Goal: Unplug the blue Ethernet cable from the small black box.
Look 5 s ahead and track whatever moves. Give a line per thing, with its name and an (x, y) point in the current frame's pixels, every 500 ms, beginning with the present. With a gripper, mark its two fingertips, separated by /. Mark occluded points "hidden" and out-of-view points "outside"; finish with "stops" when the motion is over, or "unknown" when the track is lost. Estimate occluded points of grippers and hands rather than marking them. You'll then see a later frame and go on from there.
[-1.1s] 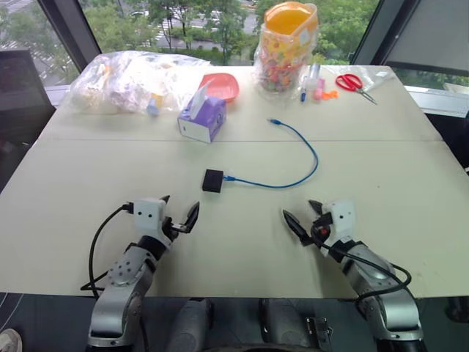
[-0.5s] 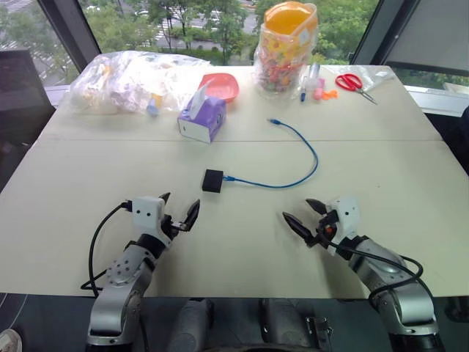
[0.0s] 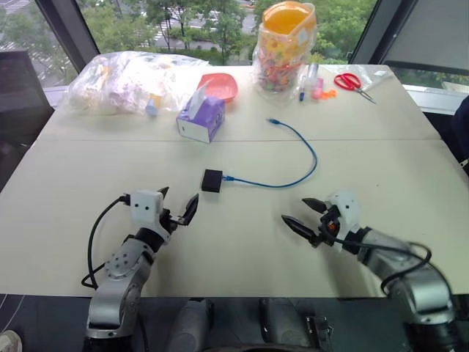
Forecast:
small black box: (213, 180) (213, 180) (212, 180) (207, 180) (201, 166) (213, 151) (208, 160) (205, 164) (204, 169) (204, 177) (206, 175)
blue Ethernet cable: (281, 161) (281, 161) (281, 161) (276, 158) (273, 153) (275, 145) (273, 146) (272, 147) (271, 151) (270, 158) (270, 159)
left gripper: (169, 186)/(199, 194) (170, 182)/(200, 191) (170, 180)/(200, 192) (163, 184)/(194, 194) (171, 177)/(199, 188) (184, 159)/(201, 172) (192, 153)/(206, 172) (199, 160)/(207, 174) (201, 169)/(205, 178) (202, 176)/(204, 186) (203, 173)/(205, 183)
right gripper: (281, 216)/(301, 199) (261, 200)/(272, 177) (236, 185)/(240, 162) (227, 180)/(229, 172) (221, 165)/(222, 163) (235, 140)/(236, 146) (230, 144)/(232, 151) (227, 147)/(229, 154) (234, 155)/(236, 153) (248, 169)/(248, 153) (234, 175)/(241, 160)

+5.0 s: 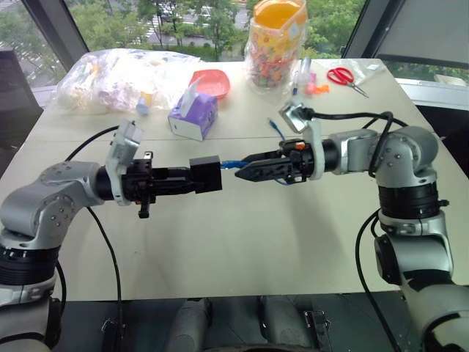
blue Ethernet cable: (270, 159) (272, 166) (272, 166) (272, 166) (271, 166) (270, 166) (281, 166) (295, 166) (289, 166) (266, 174) (266, 174)
left gripper: (203, 173)/(205, 183) (204, 175)/(207, 185) (204, 174)/(206, 185) (203, 174)/(205, 184) (203, 175)/(206, 185) (204, 177)/(207, 187) (200, 177)/(202, 188) (194, 178)/(197, 188) (200, 170)/(206, 177) (202, 177)/(208, 182) (189, 181)/(204, 194)
right gripper: (234, 175)/(241, 160) (229, 170)/(235, 164) (228, 173)/(237, 162) (226, 176)/(238, 161) (224, 174)/(233, 163) (222, 171)/(226, 165) (242, 160)/(245, 155) (267, 147)/(269, 143) (279, 143)/(286, 138) (309, 122)/(334, 108) (296, 133)/(324, 121)

